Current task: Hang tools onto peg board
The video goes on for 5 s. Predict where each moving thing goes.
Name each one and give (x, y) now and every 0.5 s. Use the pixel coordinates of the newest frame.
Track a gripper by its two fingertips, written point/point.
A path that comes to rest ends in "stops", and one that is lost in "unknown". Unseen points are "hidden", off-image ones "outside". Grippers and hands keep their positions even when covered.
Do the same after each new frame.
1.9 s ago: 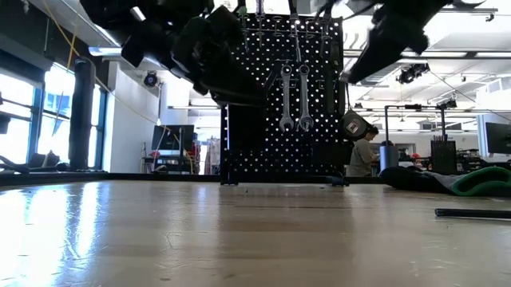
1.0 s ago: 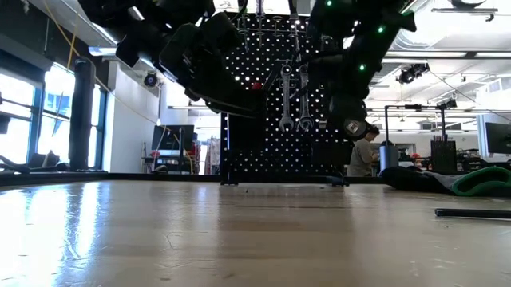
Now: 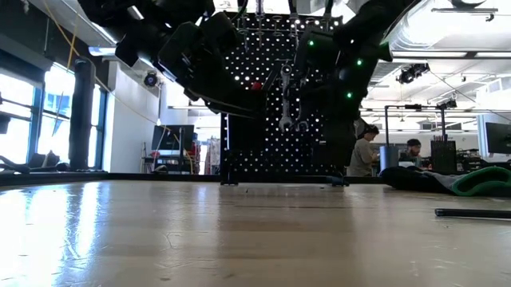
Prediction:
small silver socket: hidden hidden hidden hidden hidden hidden hidden hidden hidden (442, 196) (414, 195)
robot's left gripper: (260, 101)/(257, 93) (260, 101)/(257, 93) (260, 102)/(257, 93) (261, 100)/(258, 91) (273, 77)/(269, 65) (348, 87)/(350, 76) (393, 111)/(401, 102) (390, 162)/(400, 160) (403, 167)/(414, 165) (394, 180)/(407, 180) (389, 178)/(403, 178)
robot's right gripper: (329, 146)/(329, 143) (328, 149)/(329, 144) (325, 136)/(327, 129) (341, 127)/(338, 123) (473, 119)/(455, 120) outside outside outside outside (476, 194)/(471, 193) (474, 191)/(469, 190)

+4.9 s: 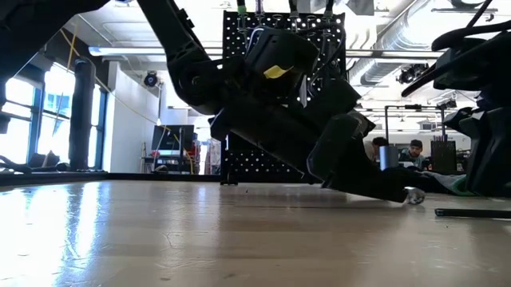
robot's left gripper: (391, 178)/(406, 177) (391, 179)/(404, 178) (396, 177)/(410, 175) (393, 176)/(407, 176) (391, 178)/(403, 180) (389, 183)/(392, 185) (379, 144)/(382, 147) (348, 94)/(352, 98) (335, 108)/(338, 112) (336, 124)/(340, 133) (332, 121)/(336, 130)
robot's right gripper: (474, 191)/(469, 190) (472, 190)/(468, 190) (444, 186)/(440, 186) (433, 197)/(430, 196) (417, 191)/(414, 191) (420, 192)/(417, 192) (469, 204)/(465, 204) (478, 199)/(473, 199) (465, 194)/(461, 193) (461, 190)/(457, 189) (461, 190)/(457, 189)

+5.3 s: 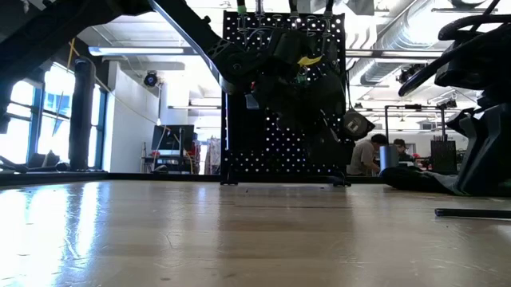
robot's left gripper: (334, 118)/(338, 127) (355, 110)/(360, 120) (375, 105)/(381, 117) (401, 122)/(409, 132) (399, 133)/(407, 142) (399, 133)/(407, 142) (373, 158)/(377, 168) (342, 190)/(347, 198) (330, 197)/(334, 205) (335, 193)/(340, 200) (336, 193)/(341, 199)
robot's right gripper: (463, 190)/(459, 190) (483, 185)/(478, 184) outside outside outside outside outside (426, 141)/(425, 140) (355, 115)/(356, 114) (334, 126)/(335, 124) (328, 136)/(331, 131)

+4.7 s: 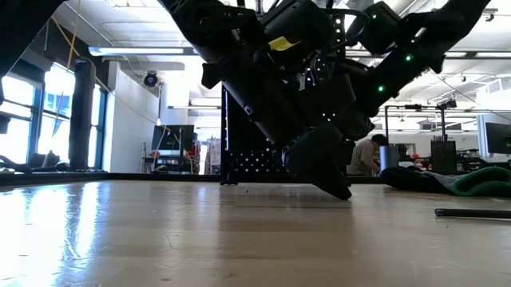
robot's left gripper: (336, 193)/(341, 200) (336, 193)/(341, 199) (337, 193)/(342, 200) (345, 193)/(350, 199) (362, 186)/(369, 190) (371, 181)/(379, 184) (376, 179)/(384, 181) (387, 173)/(395, 174) (391, 166)/(400, 168) (391, 165)/(399, 167) (387, 170)/(395, 171)
robot's right gripper: (329, 131)/(330, 129) (327, 135)/(331, 129) (328, 122)/(330, 116) (419, 115)/(408, 121) outside outside outside outside outside outside outside

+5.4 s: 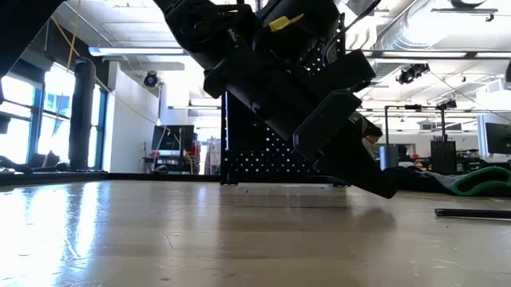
robot's left gripper: (386, 170)/(394, 172) (386, 171)/(394, 172) (386, 171)/(394, 172) (386, 171)/(393, 172) (382, 175)/(389, 177) (363, 189)/(369, 192) (339, 194)/(342, 197) (309, 151)/(312, 152) (295, 119)/(295, 119) (255, 105)/(254, 104) (237, 65)/(236, 62)
robot's right gripper: outside outside outside outside outside (450, 118)/(454, 115) (383, 89)/(388, 84) (360, 77)/(364, 73) (333, 94)/(333, 90) (339, 112)/(334, 110) (357, 140)/(352, 138)

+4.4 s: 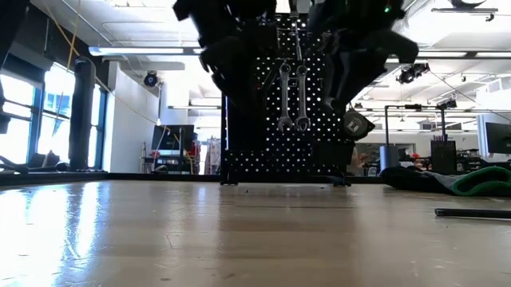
small silver socket: (331, 104) (329, 109) (327, 115) hidden hidden hidden hidden hidden hidden hidden hidden
robot's left gripper: (260, 111)/(259, 110) (243, 68)/(241, 65) (241, 45)/(238, 41) (258, 16)/(255, 10) (259, 41)/(255, 36) (260, 43)/(256, 38) (261, 42)/(257, 37) (261, 42)/(257, 37) (261, 44)/(258, 38) (266, 117)/(262, 116) (317, 114)/(316, 113)
robot's right gripper: (337, 107)/(332, 105) (355, 136)/(349, 134) (328, 119)/(330, 117) (325, 121)/(328, 120) (324, 131)/(328, 129) (323, 131)/(327, 129) (320, 130)/(327, 128) (312, 121)/(318, 122) (320, 118)/(321, 122) (376, 133)/(365, 142) (443, 153)/(423, 163)

